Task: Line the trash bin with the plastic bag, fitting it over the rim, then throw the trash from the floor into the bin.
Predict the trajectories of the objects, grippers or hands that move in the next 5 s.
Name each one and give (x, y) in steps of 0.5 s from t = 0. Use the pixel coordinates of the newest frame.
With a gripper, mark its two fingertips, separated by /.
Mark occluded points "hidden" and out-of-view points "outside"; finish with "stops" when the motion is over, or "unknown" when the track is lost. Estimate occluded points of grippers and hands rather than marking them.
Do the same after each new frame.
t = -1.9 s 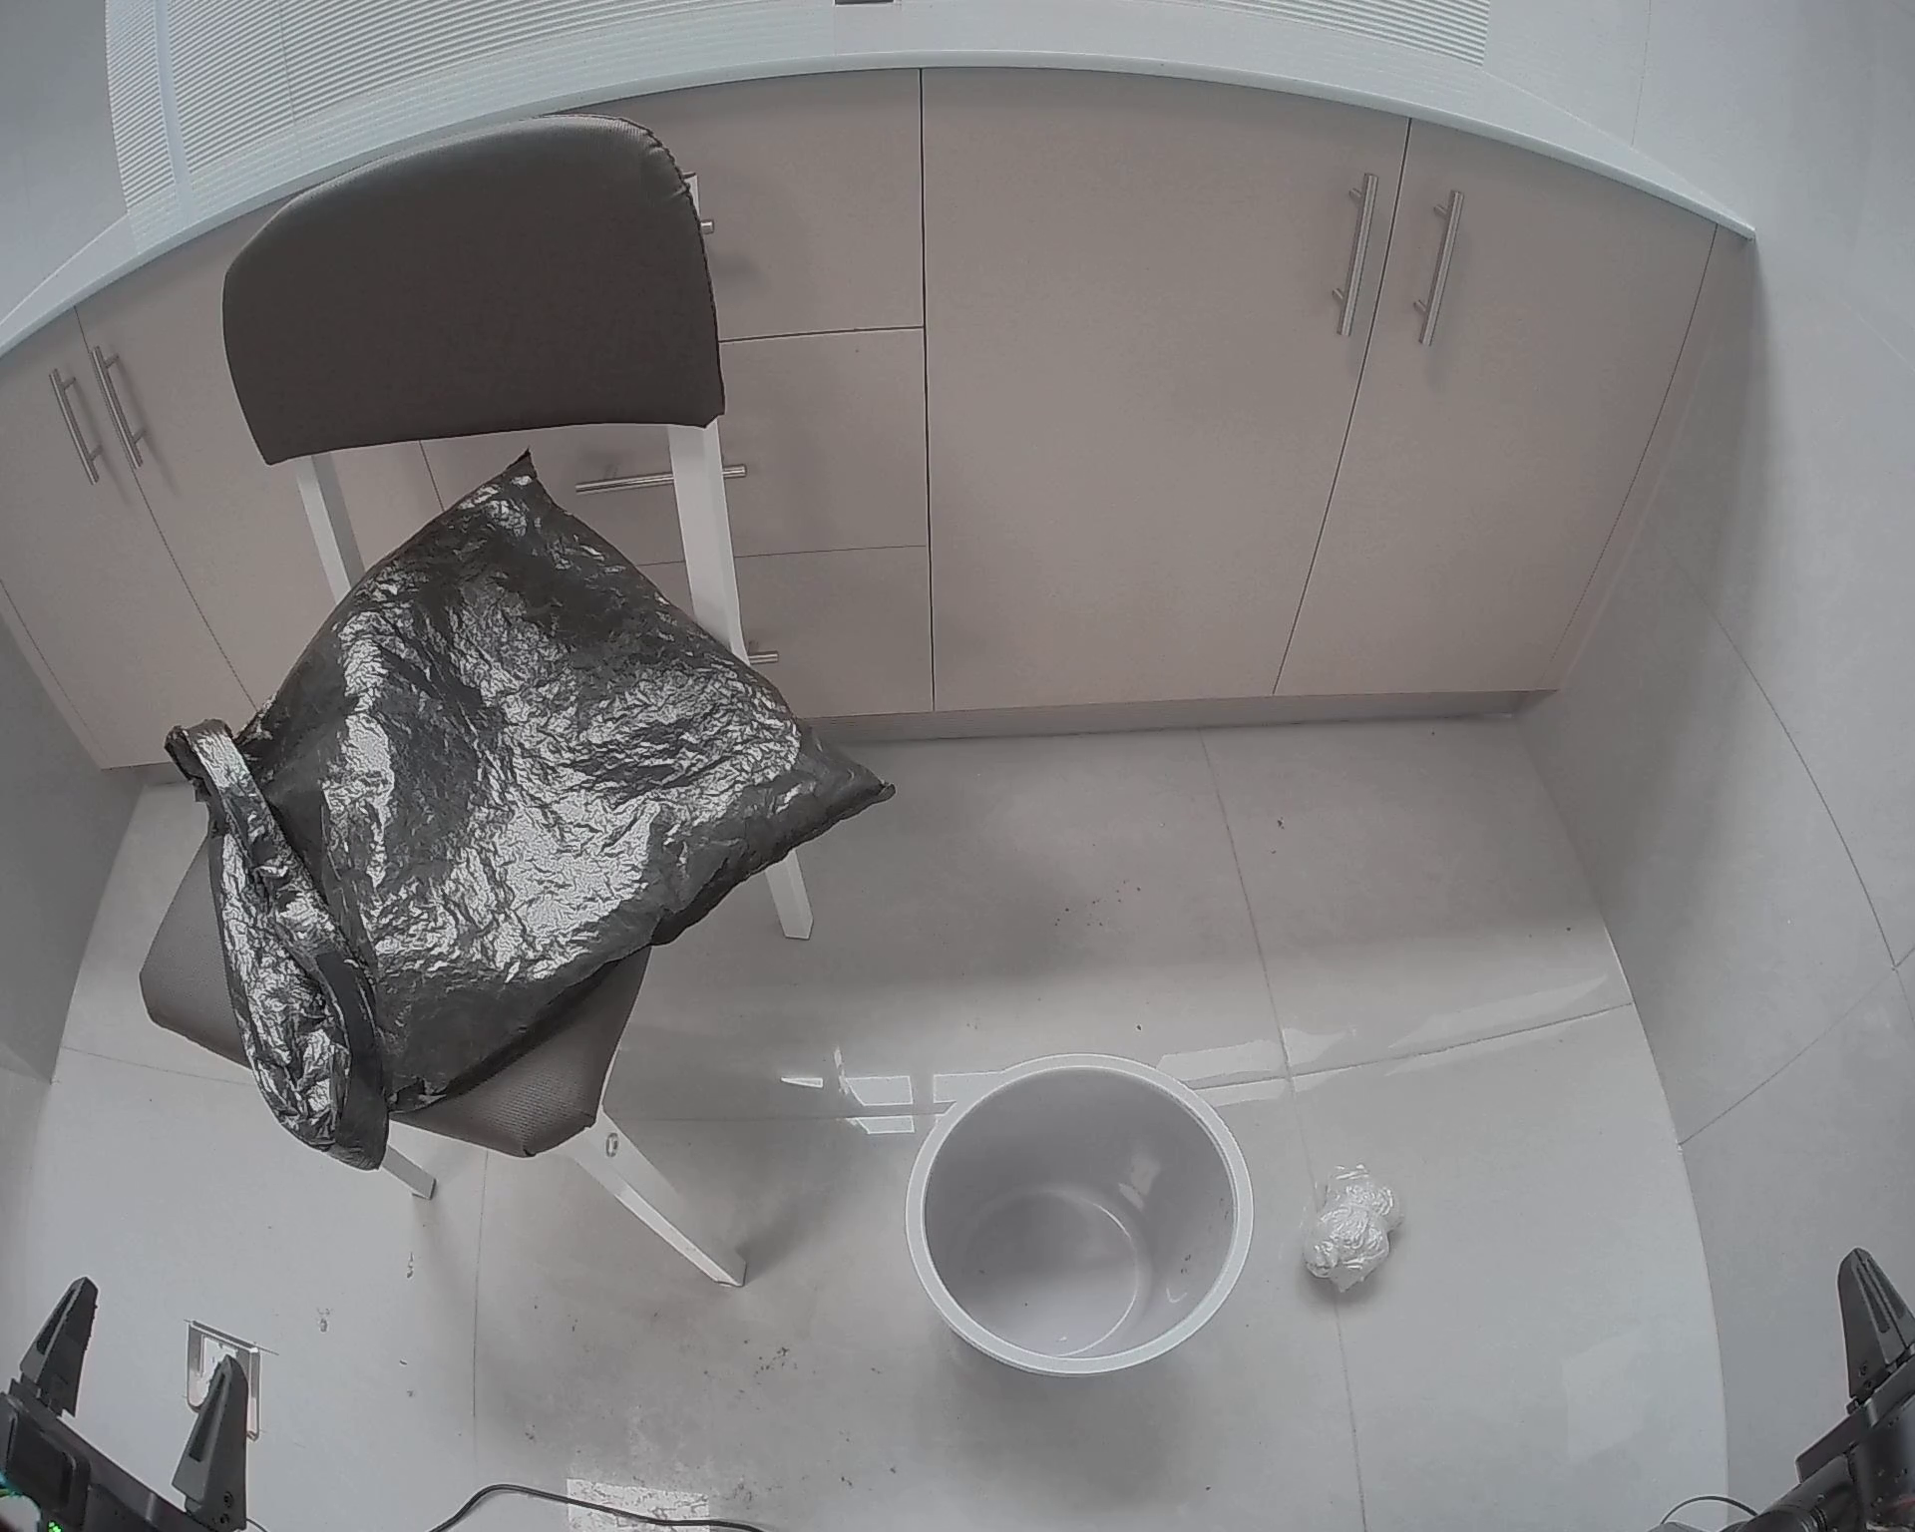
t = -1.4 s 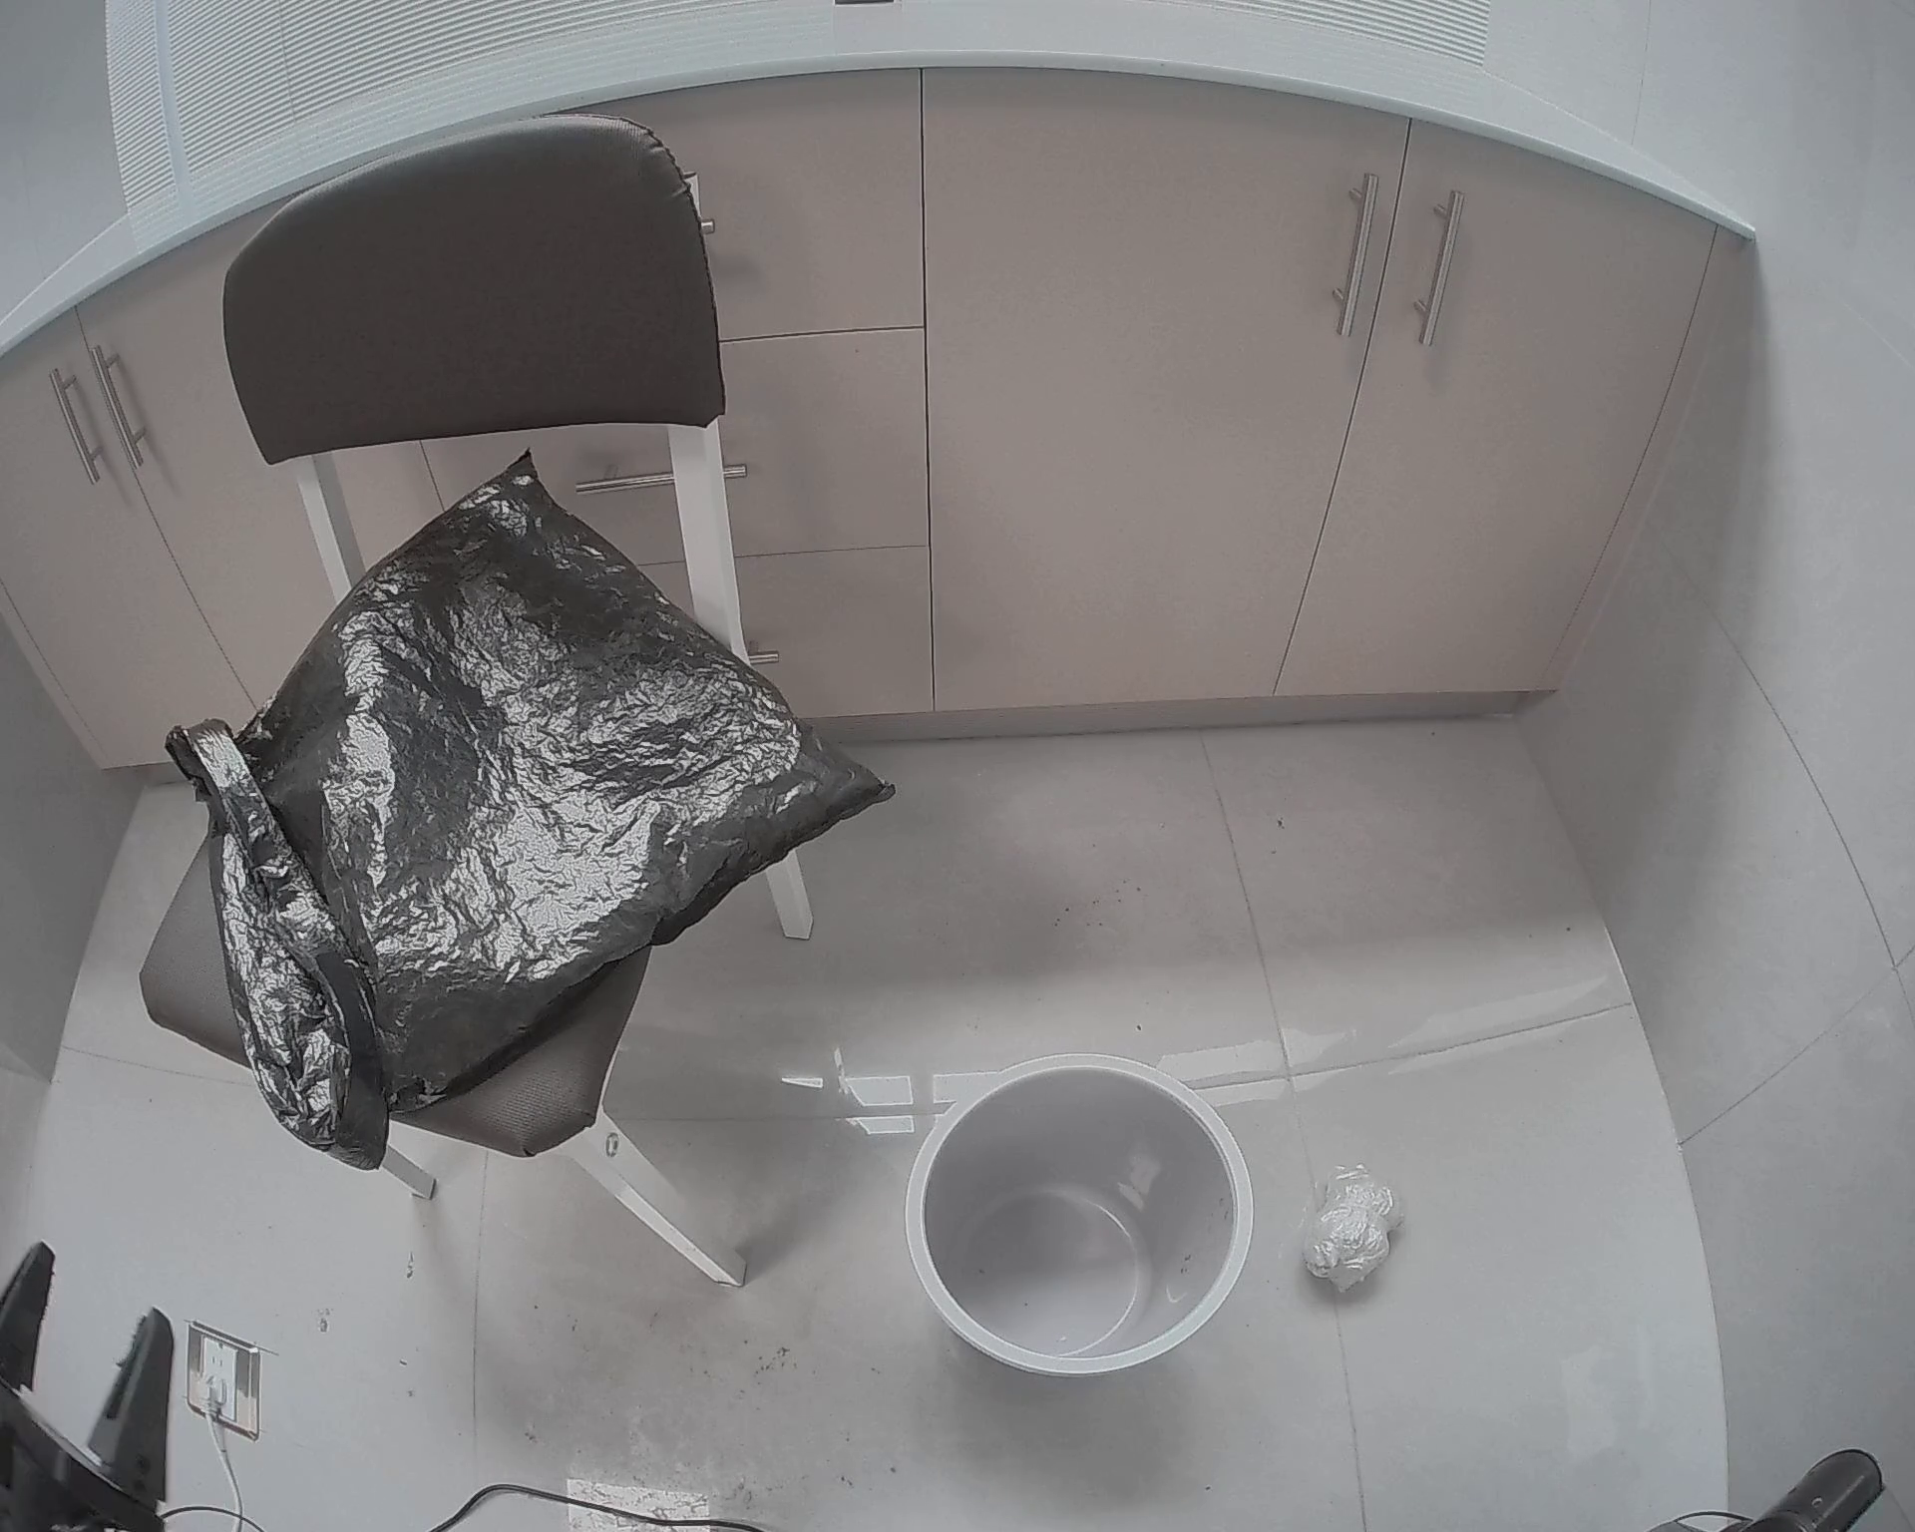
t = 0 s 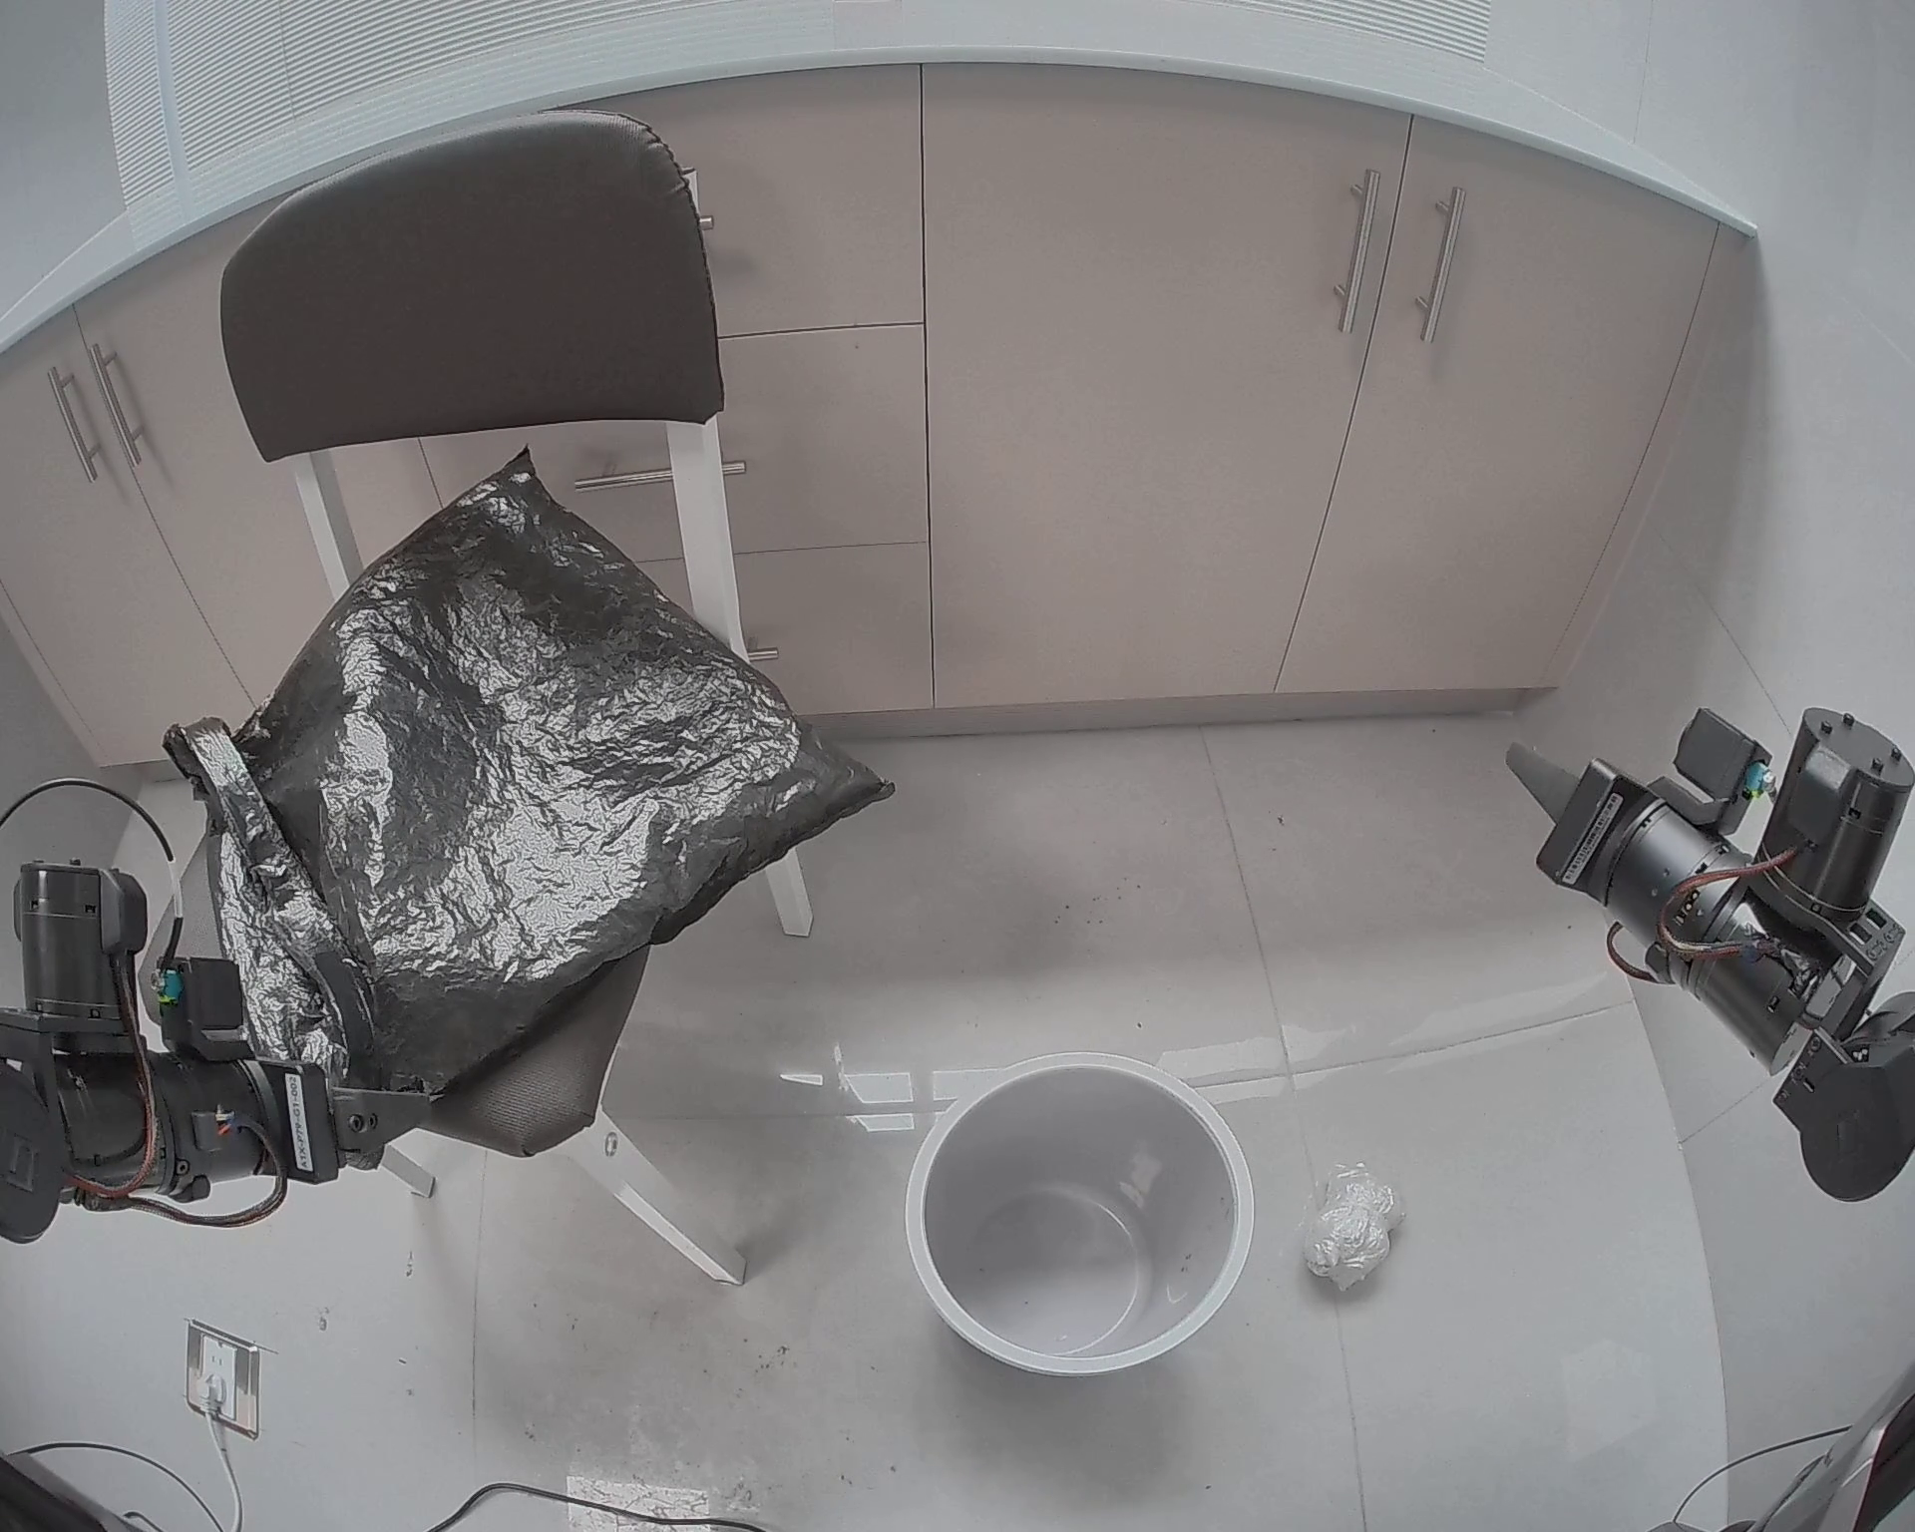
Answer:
black plastic bag: (488, 799) (488, 799) (488, 799) (493, 804) (517, 779) (589, 733) (686, 729) (776, 752) (840, 774) (855, 783) (855, 785)
robot's left gripper: (302, 1087)/(422, 1101) (324, 1079)/(432, 1075) (342, 1067)/(448, 1059) (393, 1081)/(410, 1080) (430, 1073)/(435, 1072) (546, 738)/(548, 729) (748, 655)/(752, 646) (961, 730)/(967, 722) (1031, 777)/(1038, 769) (1043, 799)/(1049, 792) (1038, 800)/(1044, 793)
robot's right gripper: (1516, 745)/(1520, 747) (1506, 762)/(1509, 763) (1501, 768)/(1505, 770) (1498, 771)/(1502, 773) (1497, 770)/(1502, 772) (1407, 821)/(1411, 822) (1137, 1033)/(1143, 1031) (982, 1186)/(1108, 1114) (962, 1081)/(1149, 1004) (920, 946)/(1133, 889) (950, 860)/(1156, 828)

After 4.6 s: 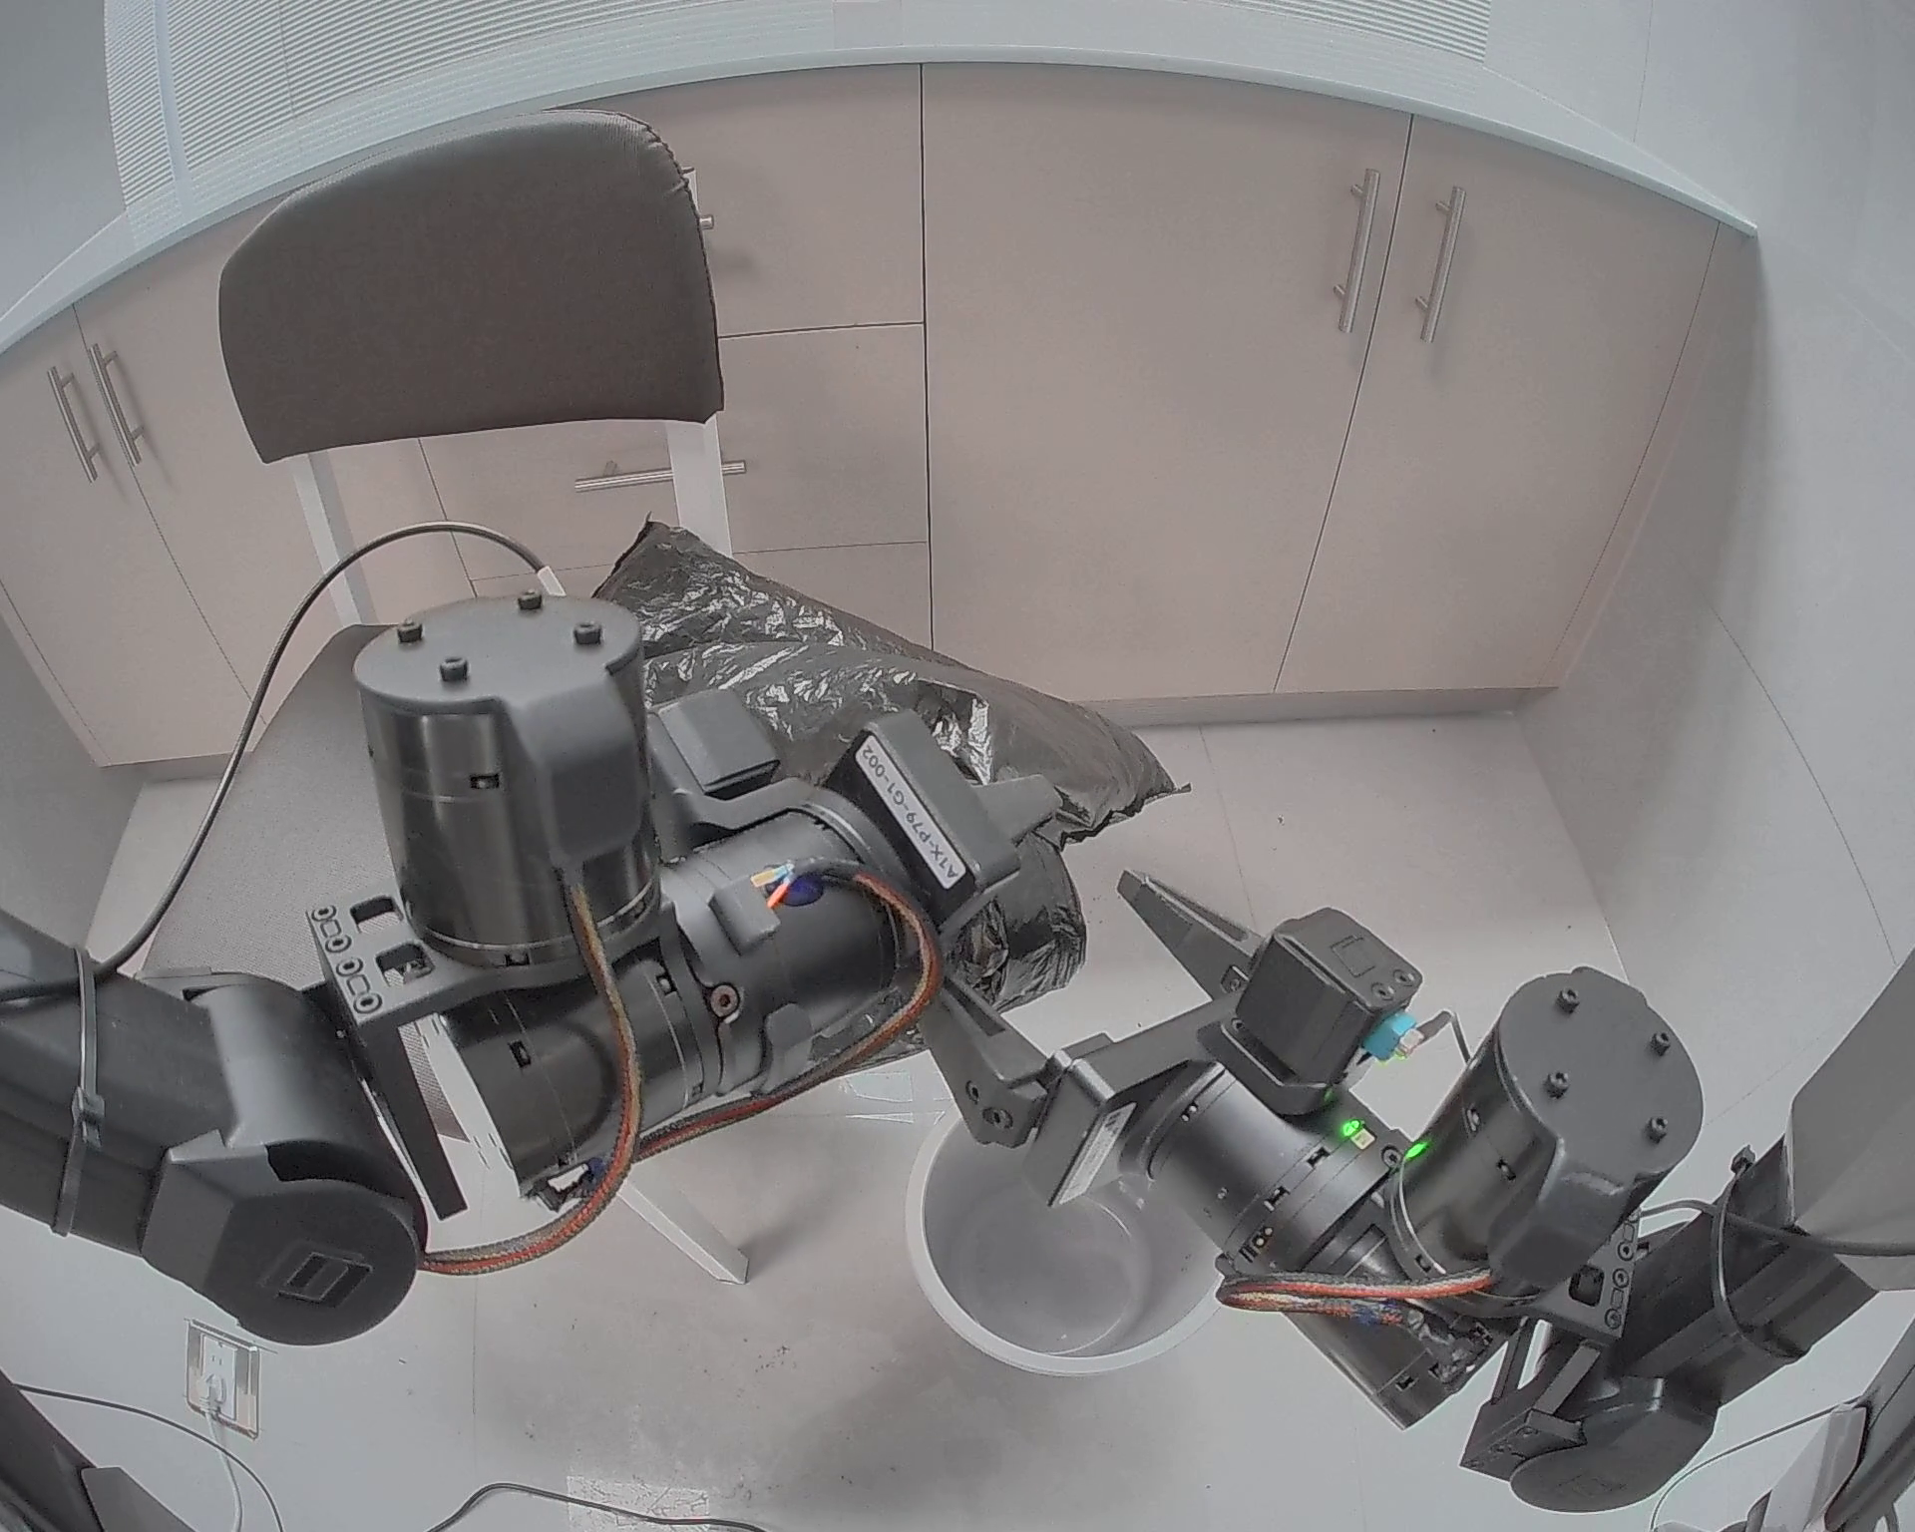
black plastic bag: (856, 784) (855, 785) (853, 786) (850, 792) (846, 801) (841, 809) (841, 813) (841, 817) (841, 820) (843, 823) (855, 829)
robot's left gripper: (1042, 799)/(1048, 791) (1036, 802)/(1043, 795) (1036, 808)/(1043, 801) (1033, 808)/(1040, 801) (1030, 833)/(1037, 827) (986, 878)/(1060, 805) (906, 868)/(1053, 733) (705, 861)/(876, 867) (636, 852)/(789, 883) (529, 858)/(650, 922) (515, 869)/(629, 927)
robot's right gripper: (910, 931)/(1126, 875) (952, 855)/(1156, 824) (919, 879)/(1129, 837) (945, 857)/(1091, 828) (1010, 848)/(1020, 846) (1010, 845)/(1021, 843) (1018, 826)/(1028, 824) (1058, 785)/(1069, 784) (1093, 748)/(1103, 748) (1119, 721)/(1129, 720) (1137, 704)/(1147, 704)

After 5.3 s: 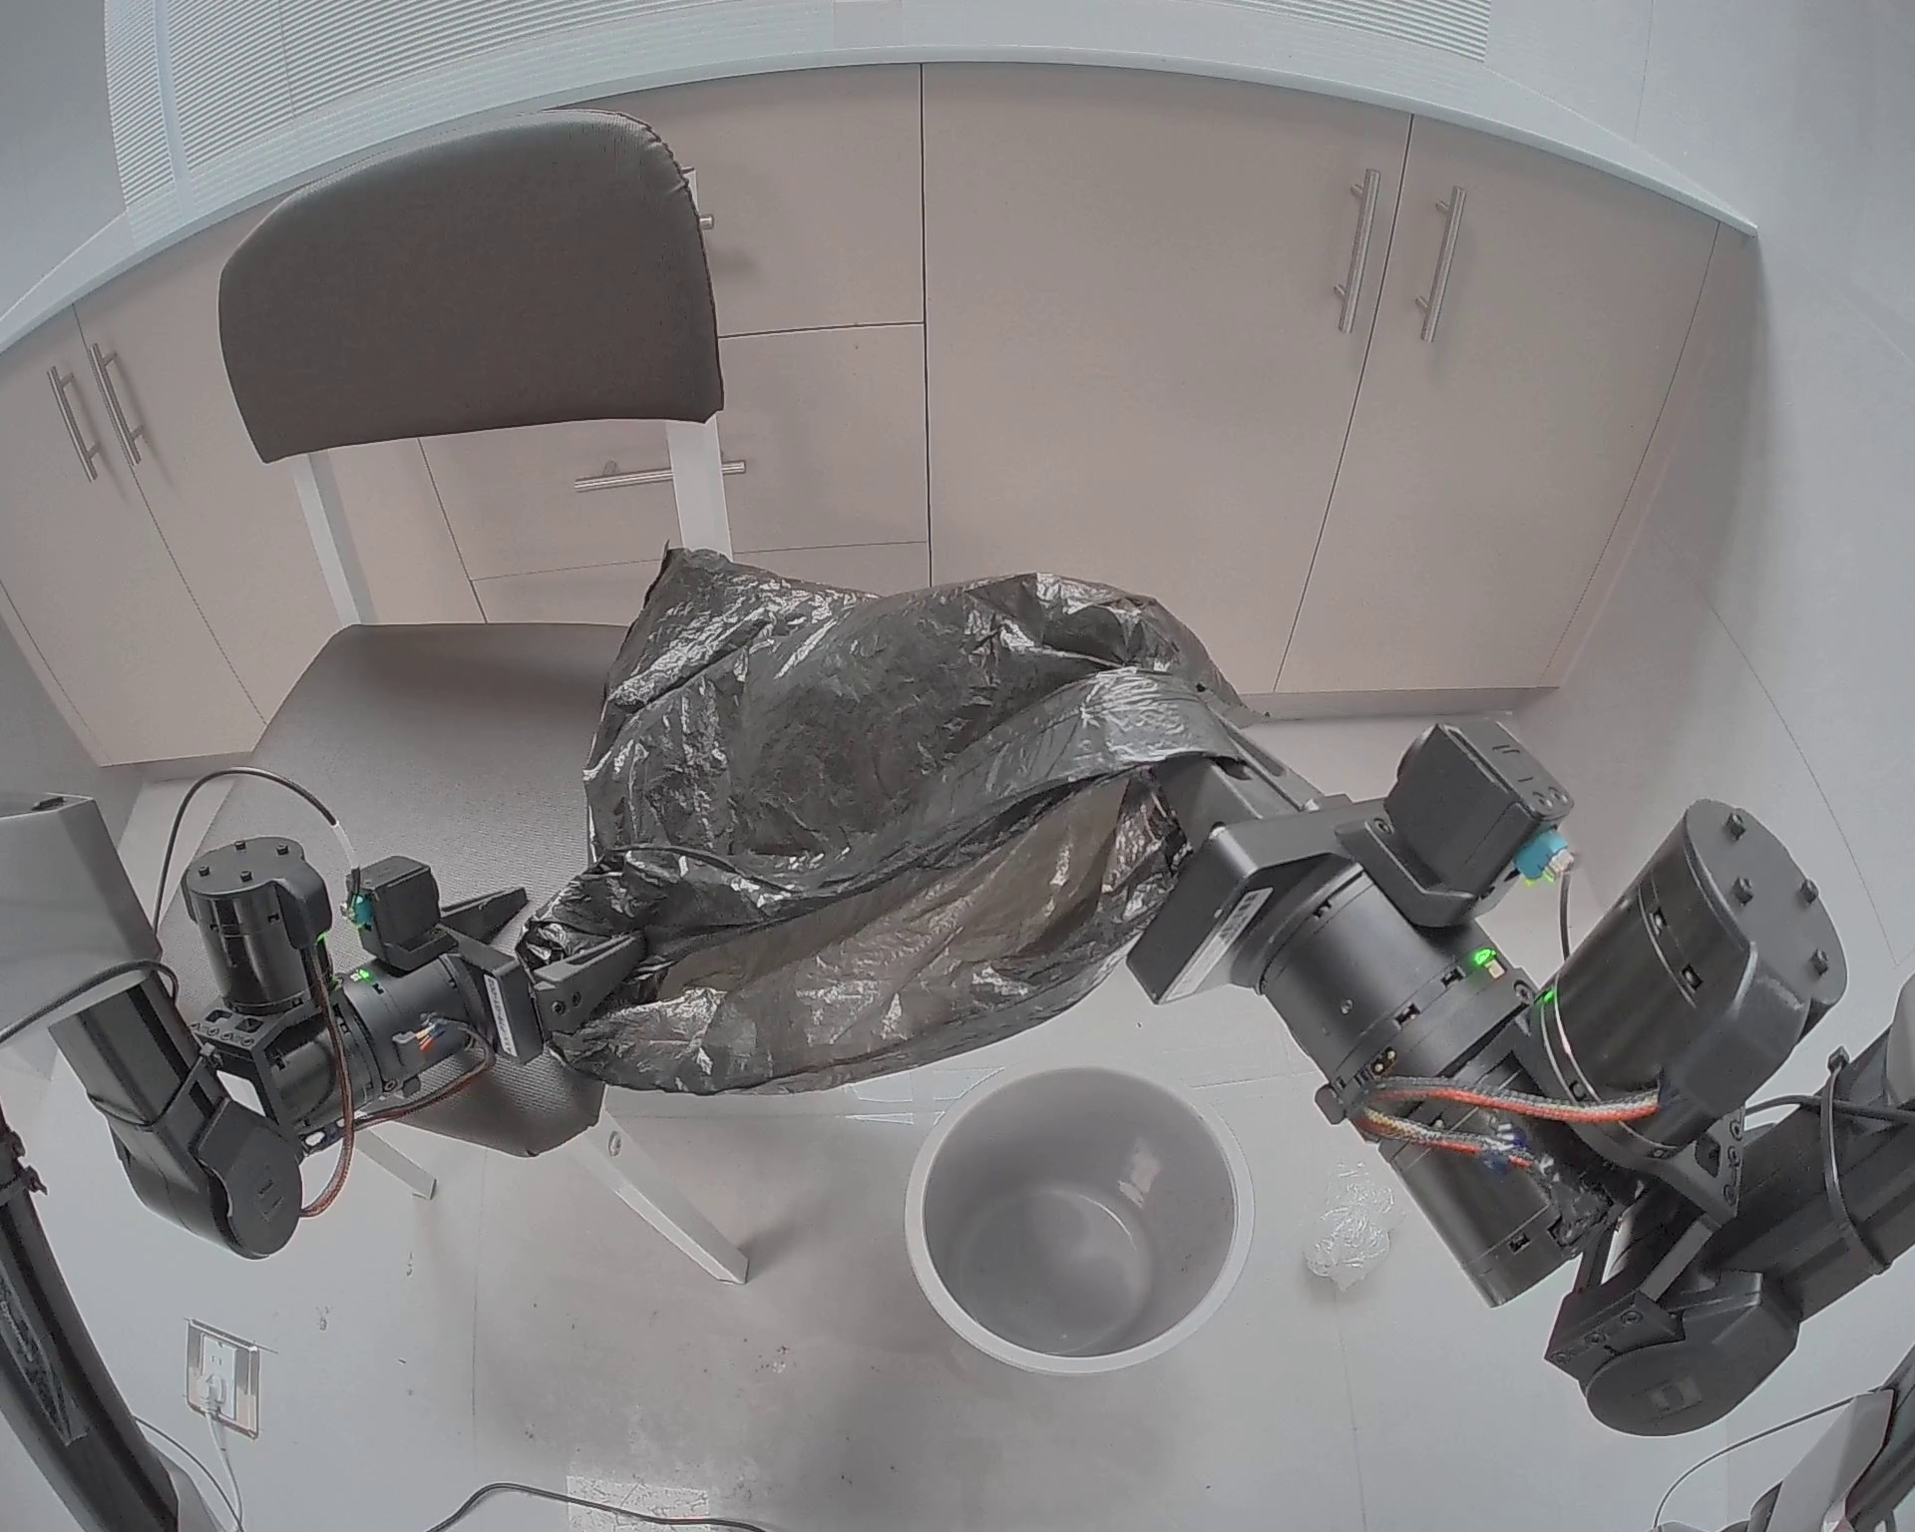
black plastic bag: (868, 829) (922, 921) (977, 1013) (1041, 1091) (1146, 1113) (1104, 1134) (1062, 1154) (990, 1197) (980, 1241) (1024, 1255) (1041, 1260)
robot's left gripper: (520, 898)/(633, 938) (567, 887)/(574, 888) (674, 905)/(678, 905) (820, 1021)/(823, 1020) (876, 1100)/(880, 1099) (901, 1137)/(905, 1135) (866, 1139)/(870, 1138) (824, 1163)/(828, 1163) (820, 1164)/(824, 1164) (872, 1168)/(877, 1167) (882, 1171)/(887, 1170)
robot's right gripper: (1148, 685)/(1158, 685) (1150, 680)/(1160, 680) (1166, 782)/(1175, 780) (1297, 764)/(1304, 761) (1336, 792)/(1343, 789) (1285, 836)/(1292, 832) (1143, 889)/(1150, 886) (1064, 976)/(1071, 973) (1074, 1093)/(1081, 1090) (1172, 1213)/(1177, 1209) (1165, 1239)/(1170, 1236)

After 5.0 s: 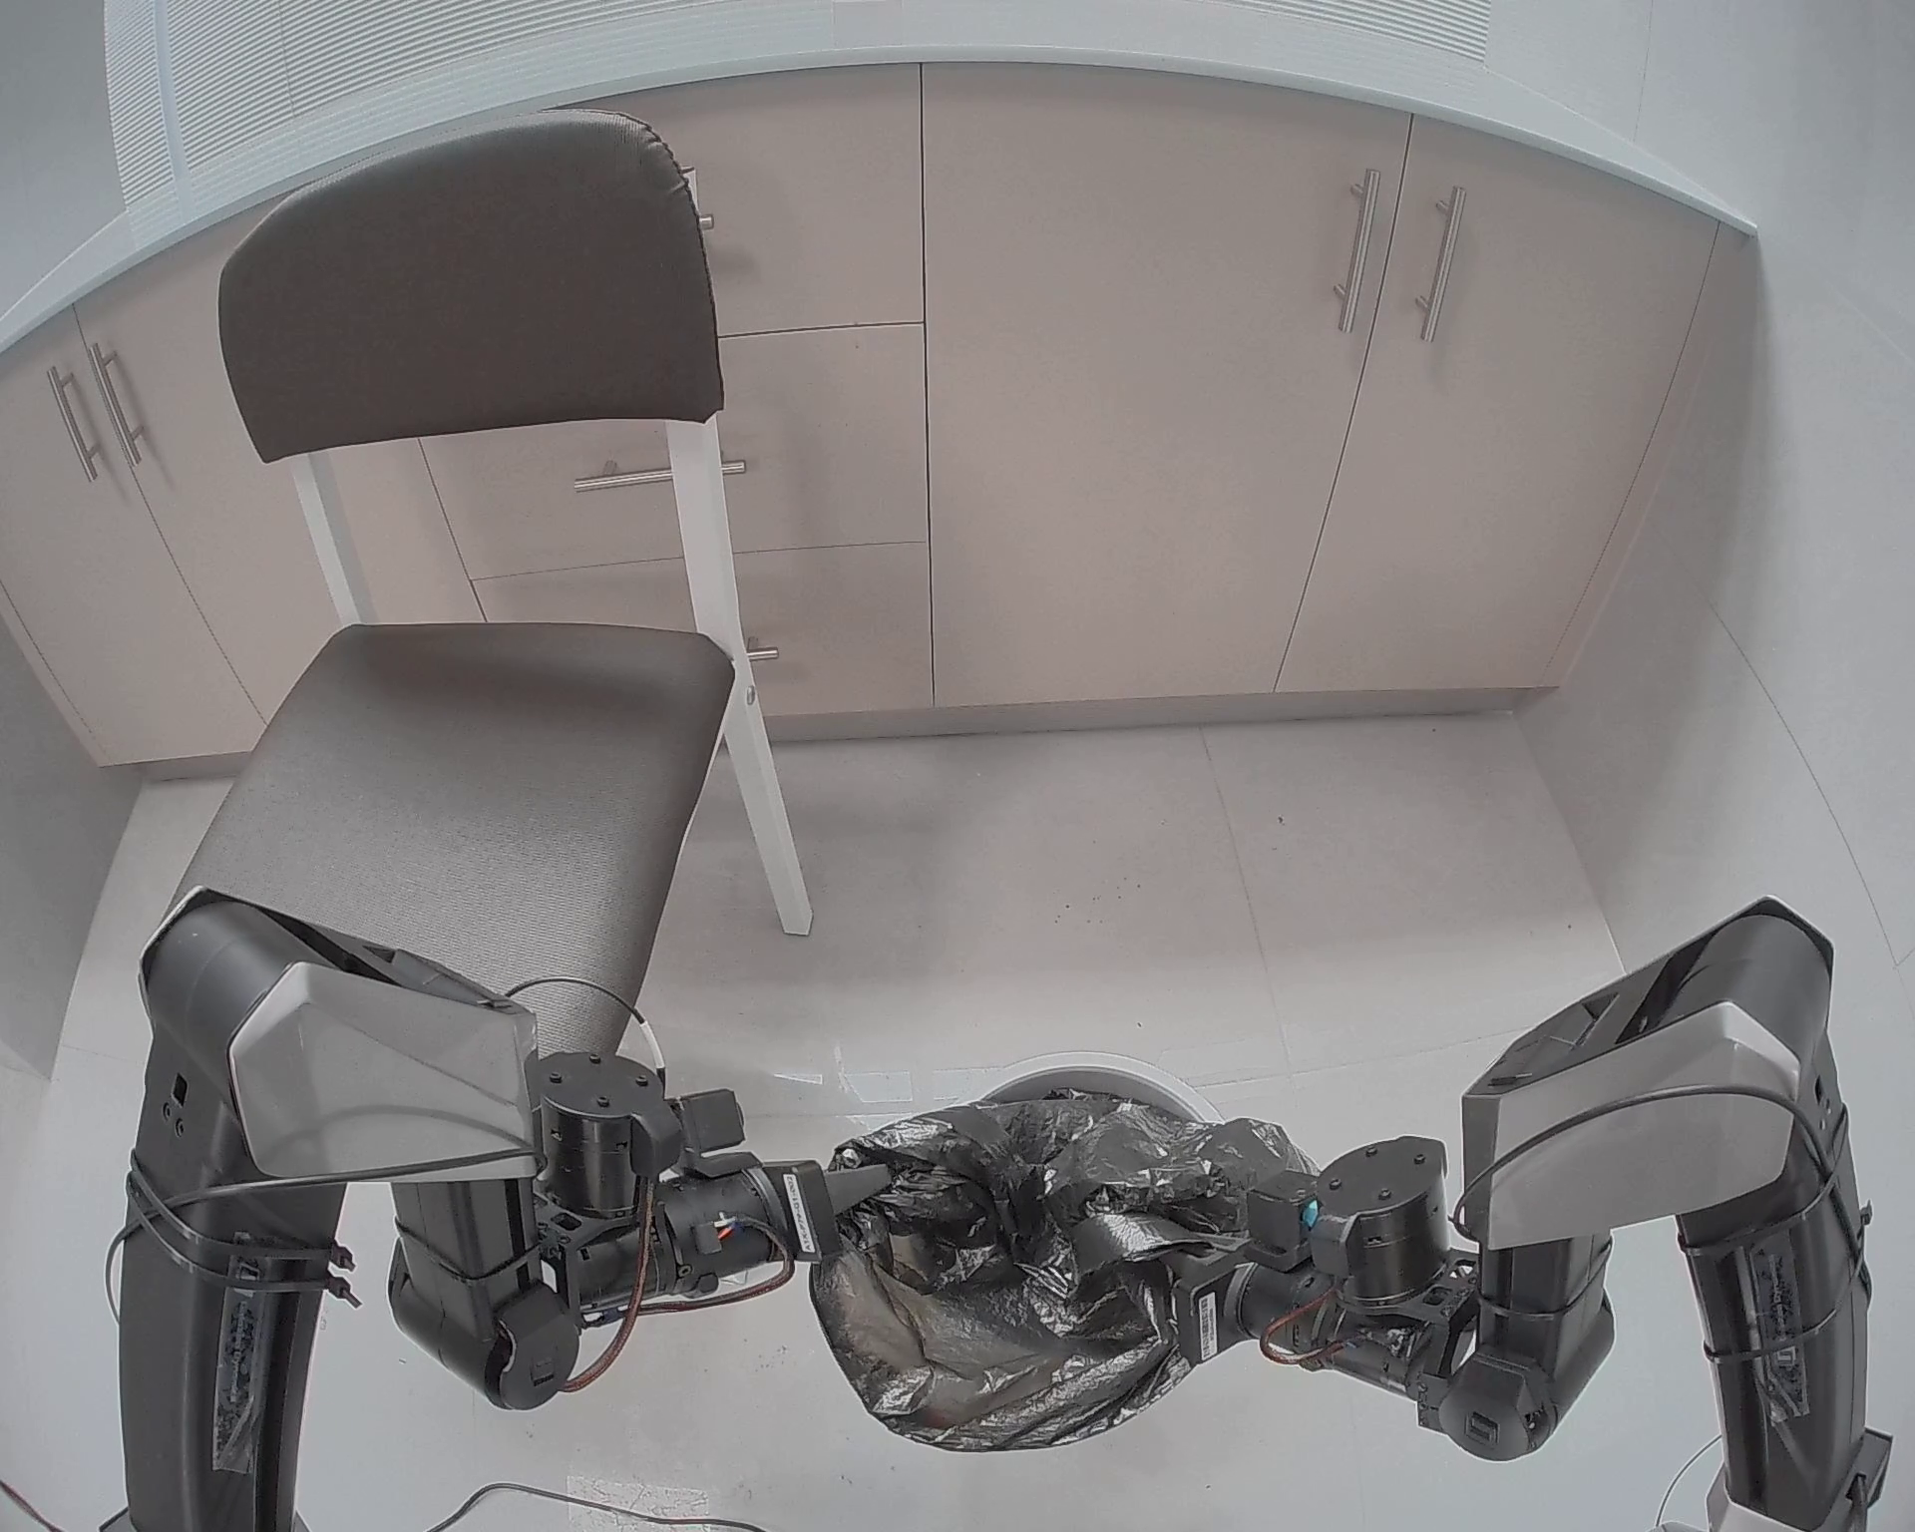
robot's right gripper: (1165, 1239)/(1170, 1236) (1208, 1302)/(1214, 1299) (1181, 1346)/(1261, 1303) (1202, 1344)/(1323, 1285) (1290, 1233)/(1405, 1177) (1250, 1195)/(1362, 1142) (1249, 1135)/(1258, 1131) (1206, 1135)/(1211, 1133) (1114, 1106)/(1119, 1104) (1067, 1110)/(1072, 1108) (1077, 1093)/(1082, 1092)

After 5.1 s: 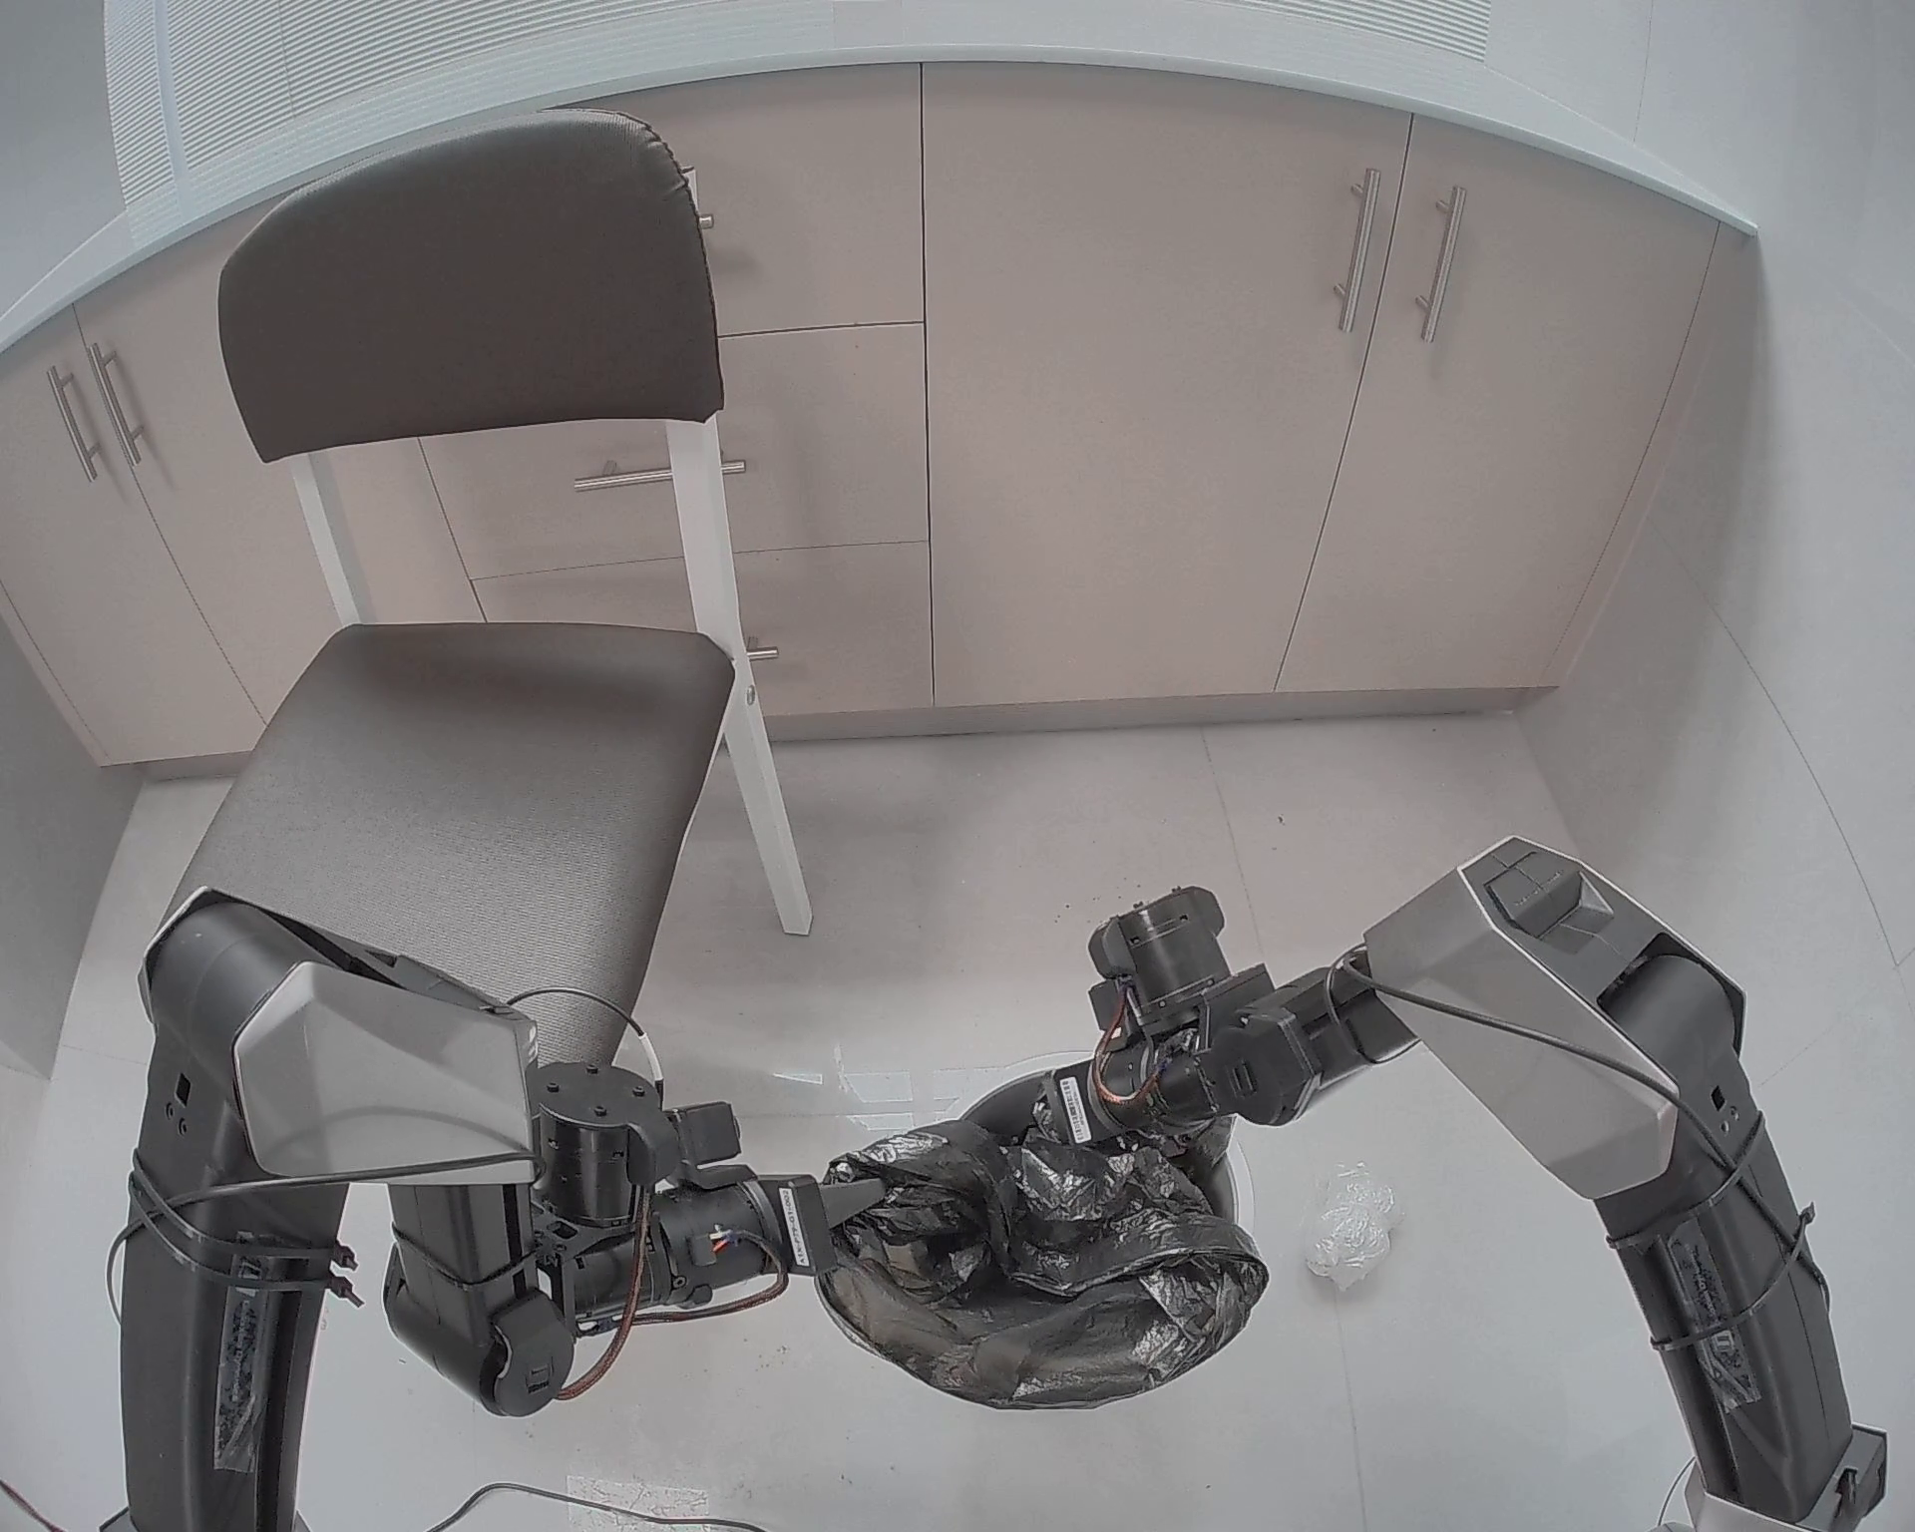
round light grey trash bin: (1080, 1215) (1080, 1215) (1080, 1215) (1080, 1215) (1080, 1215) (1066, 1223) (1044, 1232) stops
robot's right gripper: (1072, 1094)/(1077, 1093) (981, 1130)/(1096, 1087) (1041, 1077)/(1169, 1036) (1206, 963)/(1326, 943) (1209, 1027)/(1325, 998) (1095, 1133)/(1212, 1084) (1030, 1157)/(1148, 1102) (1045, 1157)/(1167, 1098) (954, 1186)/(1076, 1138) (974, 1171)/(1097, 1131) (1070, 1270)/(1184, 1187)

